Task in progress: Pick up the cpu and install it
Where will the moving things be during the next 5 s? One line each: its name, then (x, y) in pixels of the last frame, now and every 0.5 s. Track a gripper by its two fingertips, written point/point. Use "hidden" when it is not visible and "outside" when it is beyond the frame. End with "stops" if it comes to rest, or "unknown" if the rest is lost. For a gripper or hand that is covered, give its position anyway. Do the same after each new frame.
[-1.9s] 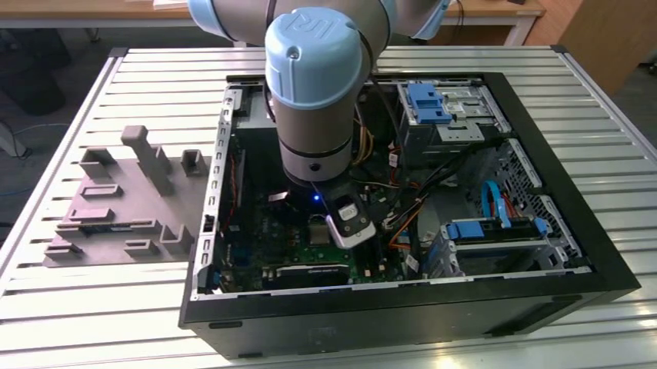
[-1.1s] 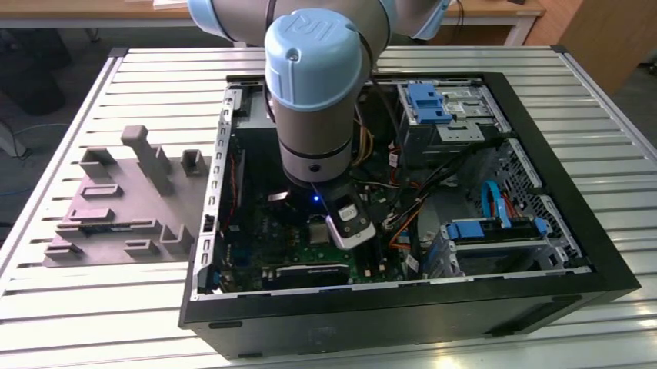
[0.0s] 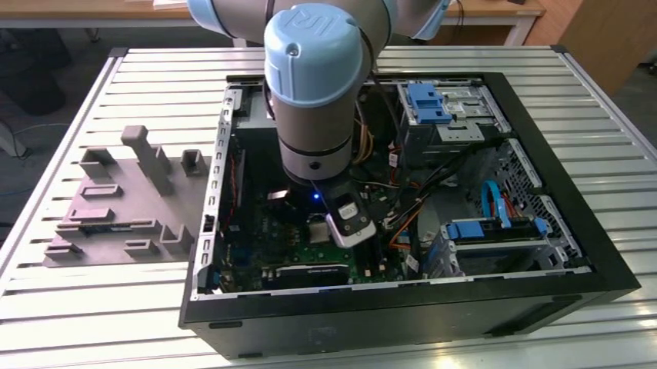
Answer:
gripper: (336, 234)/(309, 235) (337, 235)/(310, 235) (339, 234)/(308, 235) (339, 233)/(308, 233) (339, 231)/(308, 231) (333, 232)/(314, 232) (326, 232)/(321, 232) stops

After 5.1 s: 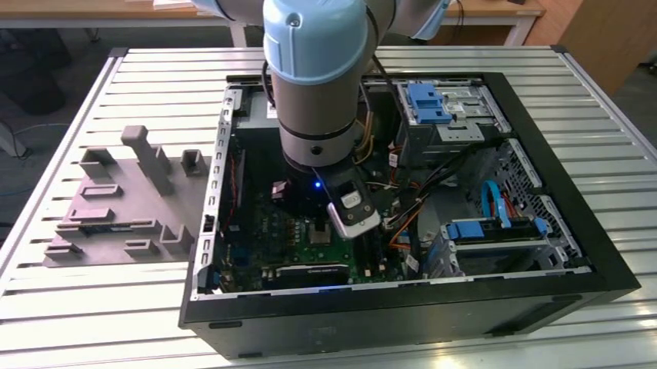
gripper: (324, 228)/(323, 228) (324, 227)/(323, 227) (324, 227)/(323, 227) (324, 226)/(323, 226) (324, 220)/(324, 220) (324, 220)/(323, 220) (323, 220)/(323, 221) (323, 221)/(323, 221) (323, 221)/(322, 221) (323, 220)/(323, 221) (326, 215)/(326, 215)

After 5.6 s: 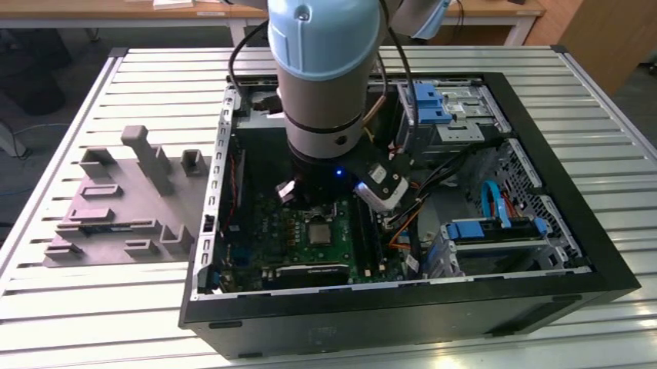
gripper: (328, 212)/(328, 212) (329, 212)/(329, 212) (335, 208)/(334, 208) (340, 201)/(340, 201) stops

